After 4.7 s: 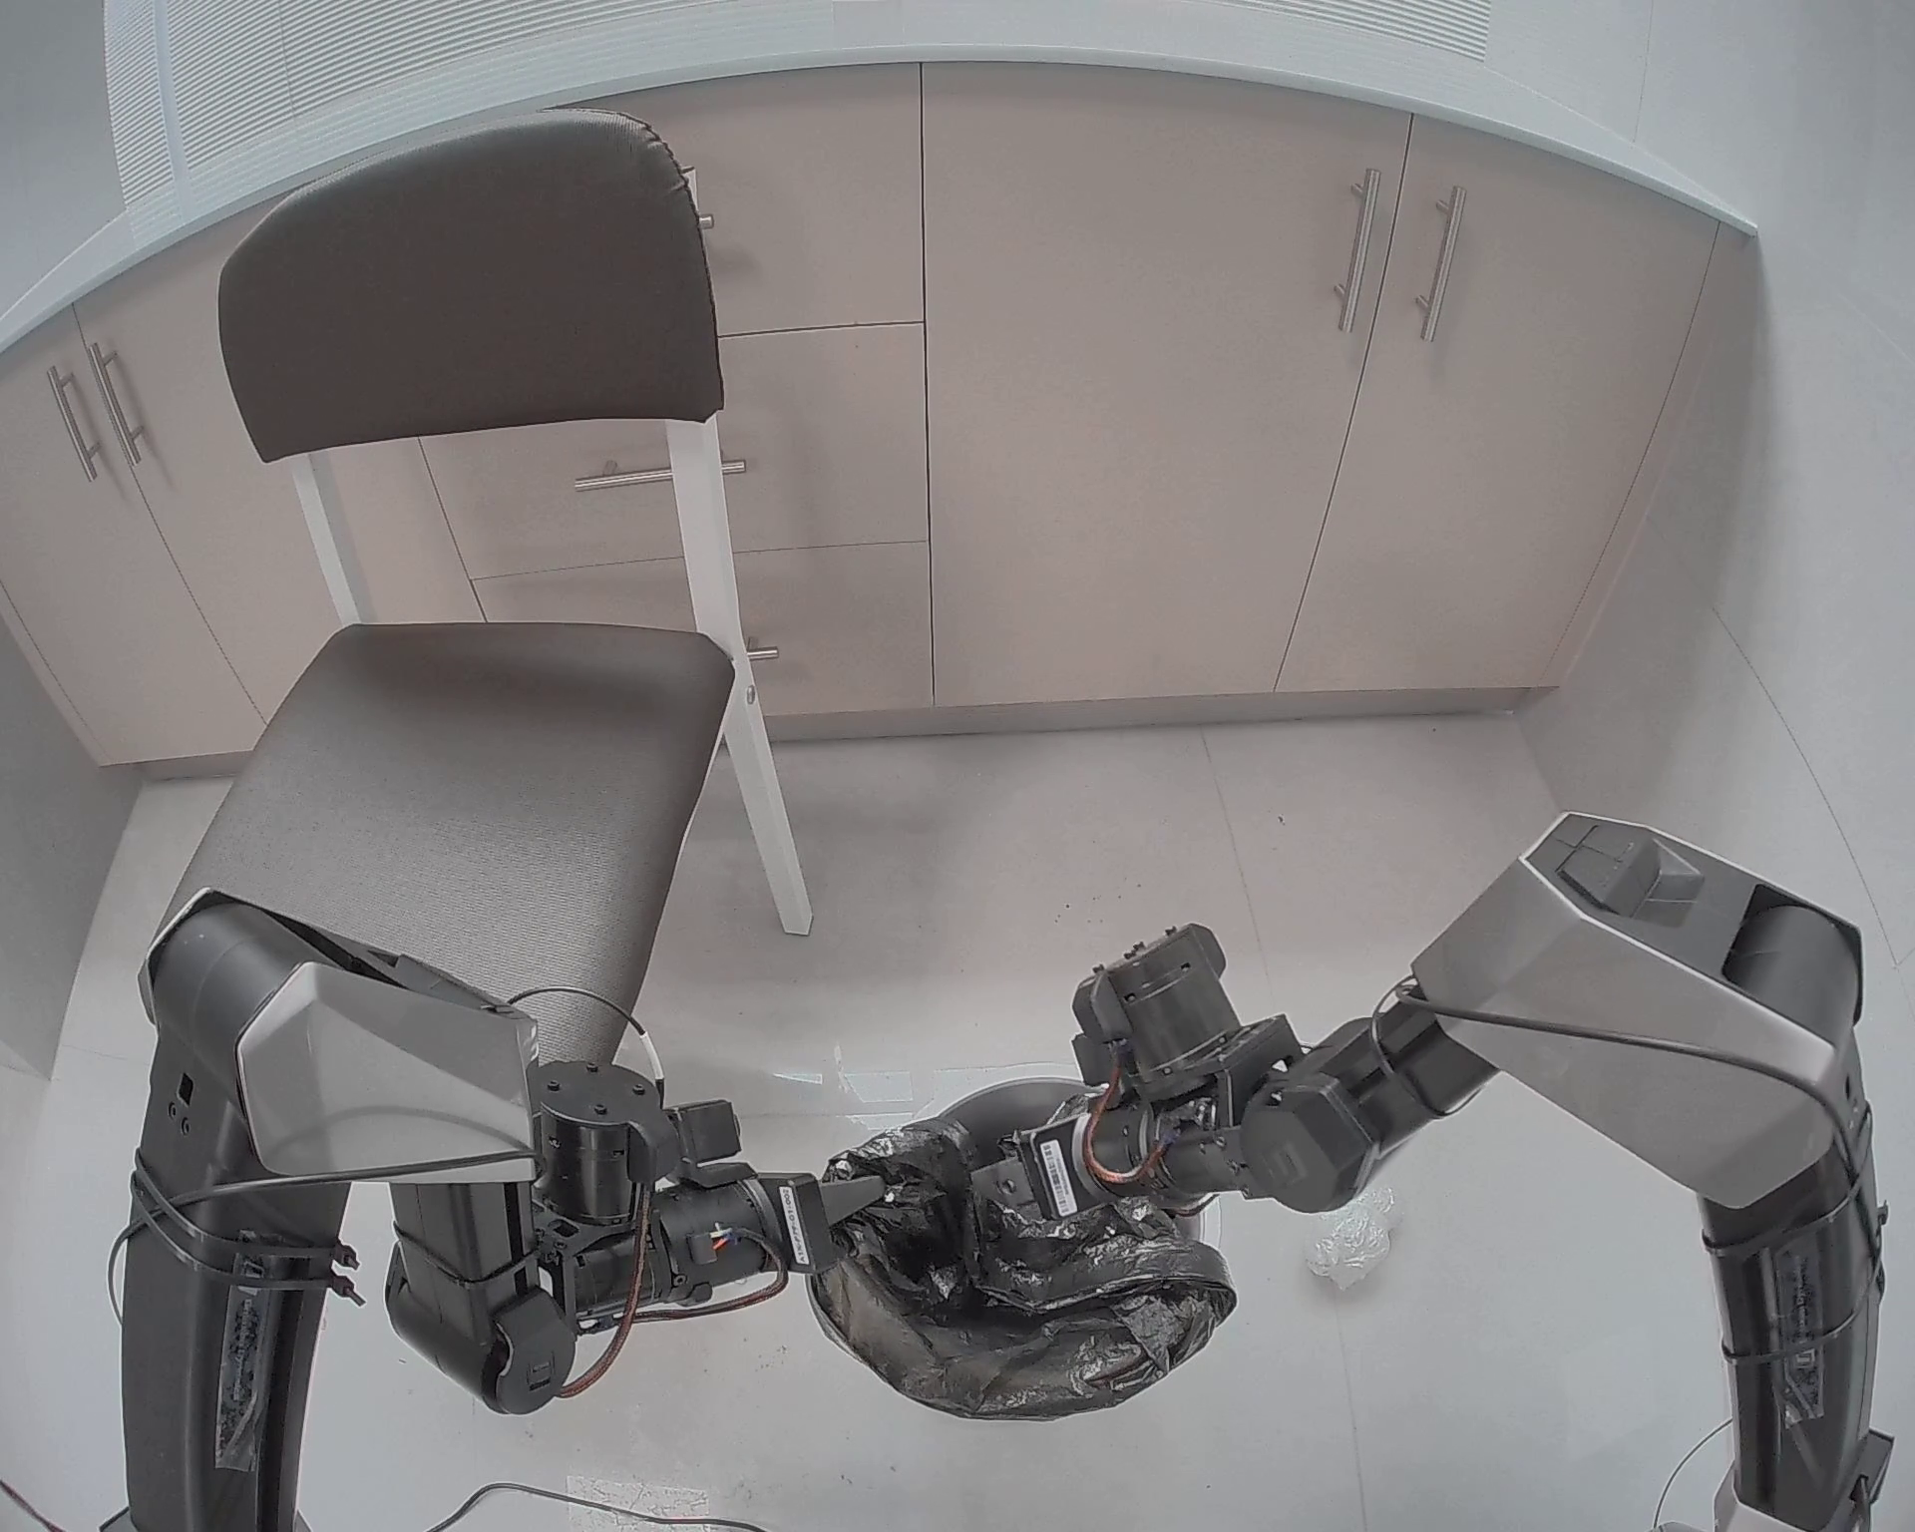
black plastic bag: (1020, 1269) (1020, 1266) (1020, 1264) (1024, 1263) (1026, 1263) (1024, 1263) (1025, 1263) (1025, 1264) (1020, 1269) (1027, 1245) (1040, 1236)
robot's left gripper: (875, 1182)/(879, 1182) (875, 1182)/(880, 1182) (875, 1182)/(880, 1182) (875, 1184)/(879, 1184) (871, 1182)/(876, 1182) (871, 1181)/(877, 1181) (871, 1182)/(876, 1182) (871, 1181)/(876, 1181) (870, 1179)/(876, 1179) (860, 1170)/(865, 1170) (859, 1139)/(865, 1139)
robot's right gripper: (983, 1172)/(1111, 1126) (1093, 1298)/(1197, 1199) (1095, 1292)/(1193, 1199) (1107, 1296)/(1204, 1208) (1101, 1288)/(1198, 1200) (1097, 1288)/(1193, 1200) (1120, 1303)/(1214, 1210) (1131, 1286)/(1198, 1216) (1157, 1245)/(1161, 1240) (1187, 1157)/(1192, 1153) (1210, 1099)/(1216, 1096)

